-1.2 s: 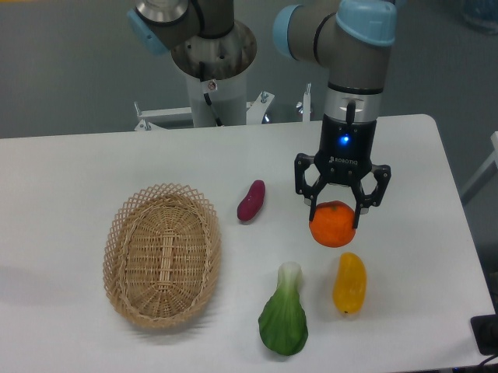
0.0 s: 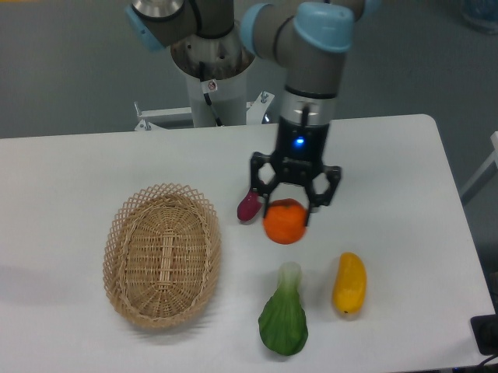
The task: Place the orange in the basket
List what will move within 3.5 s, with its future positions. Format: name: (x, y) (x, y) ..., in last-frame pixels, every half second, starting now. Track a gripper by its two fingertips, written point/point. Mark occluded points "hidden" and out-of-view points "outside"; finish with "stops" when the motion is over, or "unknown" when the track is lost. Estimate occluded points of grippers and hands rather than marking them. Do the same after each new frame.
orange: (285, 221) (221, 233) (170, 247) (167, 257) (167, 263) (169, 262) stops
gripper: (311, 224)/(277, 218) (212, 222)/(183, 214) (183, 247)/(157, 239) (181, 261)/(155, 252) (182, 262)/(154, 252) (188, 261)/(148, 247) (234, 261)/(192, 251) (295, 245)/(250, 232)

